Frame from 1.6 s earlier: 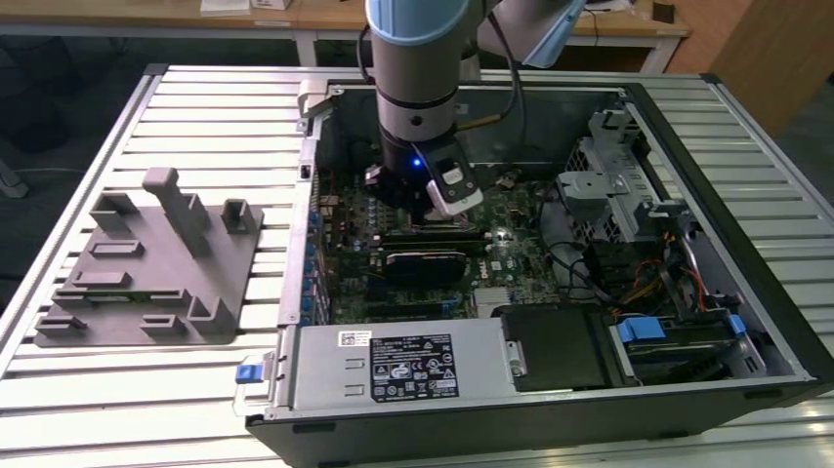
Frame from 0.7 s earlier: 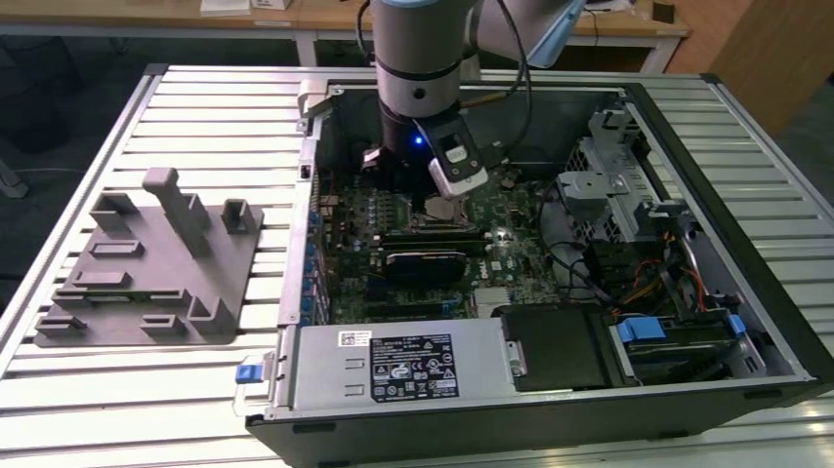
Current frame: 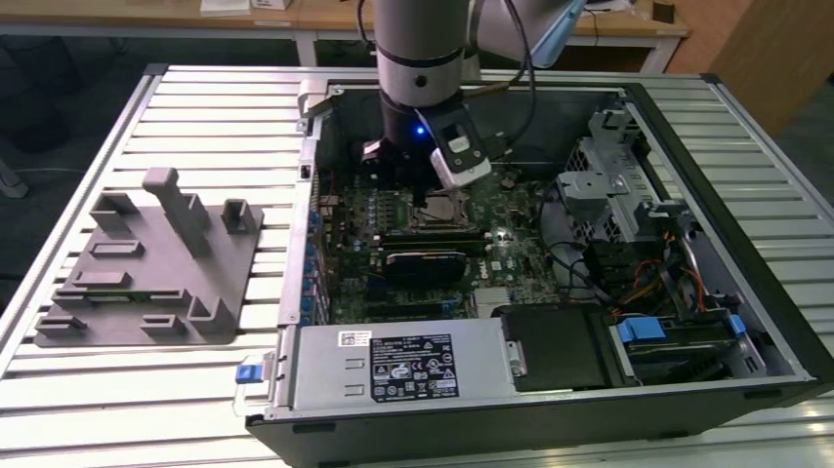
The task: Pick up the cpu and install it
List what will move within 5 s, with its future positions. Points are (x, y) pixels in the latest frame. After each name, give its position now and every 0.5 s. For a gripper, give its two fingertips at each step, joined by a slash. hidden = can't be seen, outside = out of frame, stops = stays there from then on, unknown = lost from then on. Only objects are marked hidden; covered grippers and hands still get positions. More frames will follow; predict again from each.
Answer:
gripper: (419, 202)/(418, 202) (425, 202)/(425, 202) (432, 205)/(431, 205) (433, 209)/(432, 209) (433, 212)/(432, 212) (432, 214)/(432, 214) (432, 214)/(432, 214) (432, 214)/(432, 214) (430, 217)/(430, 217) stops

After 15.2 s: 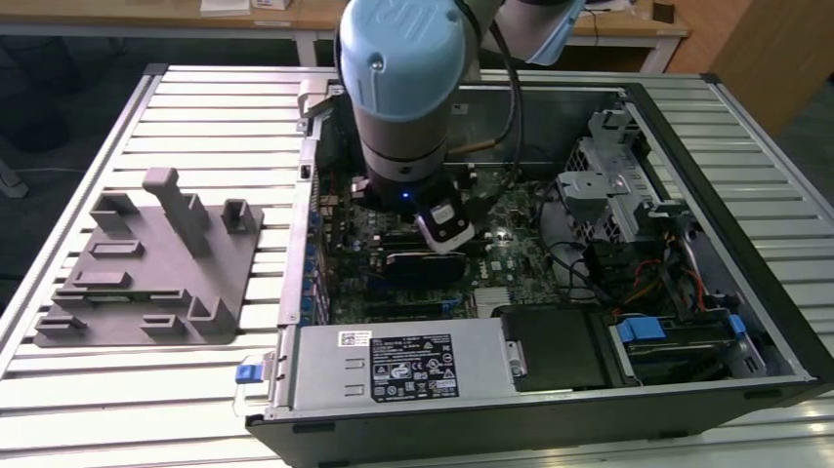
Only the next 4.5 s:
gripper: (406, 215)/(406, 215) (408, 215)/(408, 215) (413, 221)/(412, 221) (419, 219)/(419, 219) (423, 215)/(423, 215) (426, 211)/(426, 211) (428, 208)/(428, 208) (432, 208)/(431, 208) (437, 206)/(437, 206) (442, 202)/(441, 202)

